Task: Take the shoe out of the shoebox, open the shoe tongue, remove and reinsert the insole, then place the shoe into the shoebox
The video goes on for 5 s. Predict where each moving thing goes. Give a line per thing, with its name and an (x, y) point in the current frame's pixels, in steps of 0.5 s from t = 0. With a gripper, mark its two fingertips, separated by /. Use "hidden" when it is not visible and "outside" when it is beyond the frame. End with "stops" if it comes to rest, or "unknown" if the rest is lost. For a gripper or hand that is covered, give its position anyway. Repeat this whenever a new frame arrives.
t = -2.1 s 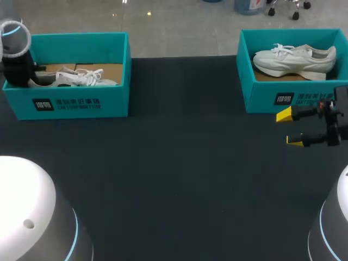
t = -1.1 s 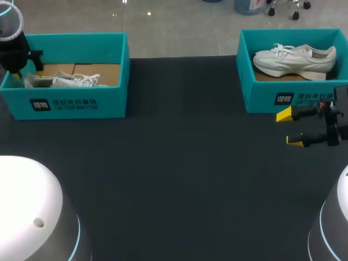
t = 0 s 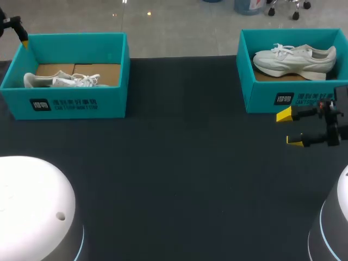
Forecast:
robot's right gripper: (277, 120)/(286, 139) (277, 120)/(286, 139) (277, 120)/(286, 139) (277, 118)/(286, 136) (276, 91)/(292, 107) (283, 71)/(306, 84) (279, 71)/(306, 82) (298, 56)/(327, 63) (305, 49)/(334, 54) (304, 47)/(333, 51) (313, 39)/(341, 44)

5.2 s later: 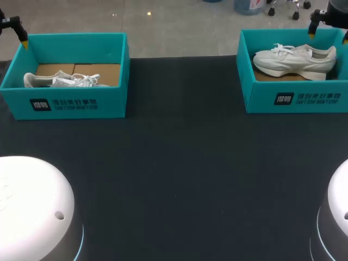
robot's right gripper: (314, 38)/(341, 42) (319, 38)/(346, 42) (322, 42)/outside (321, 41)/(347, 45) (322, 45)/(341, 47) (323, 49)/(340, 50) (324, 52)/(338, 54) (325, 57)/(339, 58) (325, 61)/(338, 63) (323, 66)/(337, 67) (329, 69)/(335, 69)

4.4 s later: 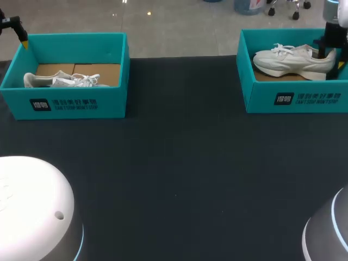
white sneaker: (296, 62) (297, 59) (298, 57) (299, 52) (301, 39) (300, 26) (295, 16) (295, 16) (291, 21) (282, 33) (270, 46)
robot's right gripper: (323, 65)/(338, 67) (327, 68)/(335, 69) (330, 67)/(335, 67) (336, 55)/(341, 55) (340, 41)/(345, 41) (345, 26)/outside (340, 15)/(345, 15) (340, 15)/(346, 15) (338, 18)/(343, 18) (331, 31)/(336, 31) (322, 43)/(328, 43)

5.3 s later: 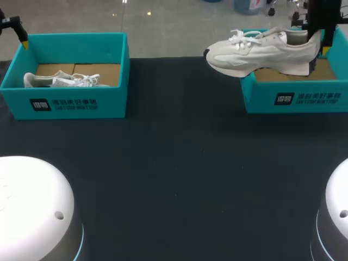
white sneaker: (264, 54) (247, 74) (231, 99) (229, 99) (222, 109) (205, 129) (194, 144) (188, 161) (186, 171) stops
robot's right gripper: (315, 54)/(320, 54) (300, 74)/(306, 74) (286, 95)/(293, 94) (284, 96)/(290, 96) (280, 103)/(286, 102) (262, 125)/(268, 125) (250, 133)/(256, 133) (242, 152)/(248, 152) (236, 165)/(241, 164) (234, 168)/(239, 168) (229, 171)/(242, 171)

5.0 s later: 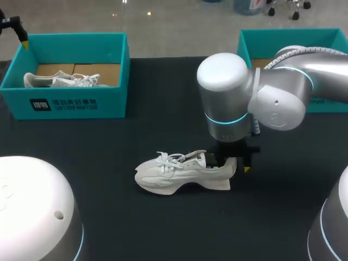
robot's right gripper: (229, 171)/(242, 171) (212, 164)/(241, 159) (209, 163)/(234, 148) (209, 163)/(234, 147) (213, 166)/(227, 140) (223, 170)/(222, 140) (228, 167)/(228, 138) (230, 168)/(229, 142) (231, 171)/(230, 146) (227, 177)/(226, 153) (221, 182)/(220, 158)

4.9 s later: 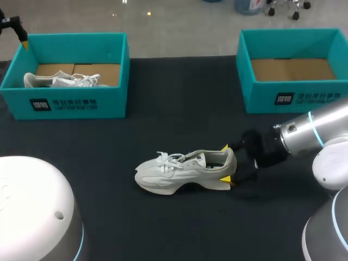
robot's left gripper: (24, 47)/outside (24, 47)/outside (24, 47)/outside (24, 47)/outside (24, 48)/outside (34, 52)/(6, 64) (38, 56)/(11, 70) (47, 62)/(30, 82) (40, 66)/(35, 86) (40, 66)/(36, 86) (39, 67)/(50, 83)
robot's right gripper: (222, 180)/(221, 157) (217, 185)/(216, 161) stops

